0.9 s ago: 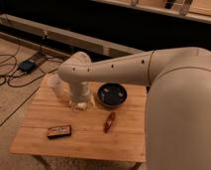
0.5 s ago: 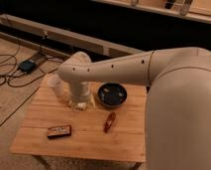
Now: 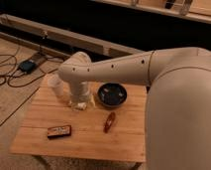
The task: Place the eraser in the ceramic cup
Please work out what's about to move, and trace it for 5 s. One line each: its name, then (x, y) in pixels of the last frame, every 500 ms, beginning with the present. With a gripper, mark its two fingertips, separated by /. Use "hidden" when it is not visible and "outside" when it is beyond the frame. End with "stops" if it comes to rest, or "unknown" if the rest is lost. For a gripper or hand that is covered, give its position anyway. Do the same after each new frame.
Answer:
robot's right gripper: (74, 112)/(94, 110) (74, 112)/(94, 110) (74, 112)/(94, 110) (73, 112)/(93, 109) (63, 121)/(82, 111) (57, 131)/(72, 115) (52, 142)/(63, 123) (51, 144)/(60, 125) (50, 144)/(58, 126) (51, 141)/(58, 127) (55, 134)/(56, 133)

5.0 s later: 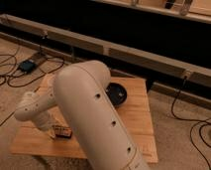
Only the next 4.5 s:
black and orange eraser: (60, 131) (55, 121) (45, 103) (35, 85) (39, 76) (45, 73) (50, 74) (53, 77) (55, 82) (57, 85)
robot's right gripper: (55, 134)/(56, 133) (49, 123)/(50, 122) (34, 100)/(36, 99) (30, 85)/(31, 84) (34, 73)/(35, 73) (42, 70)/(43, 70) (43, 74)/(52, 70) (40, 77)/(58, 69) (39, 77)/(59, 70) (42, 76)/(62, 69)

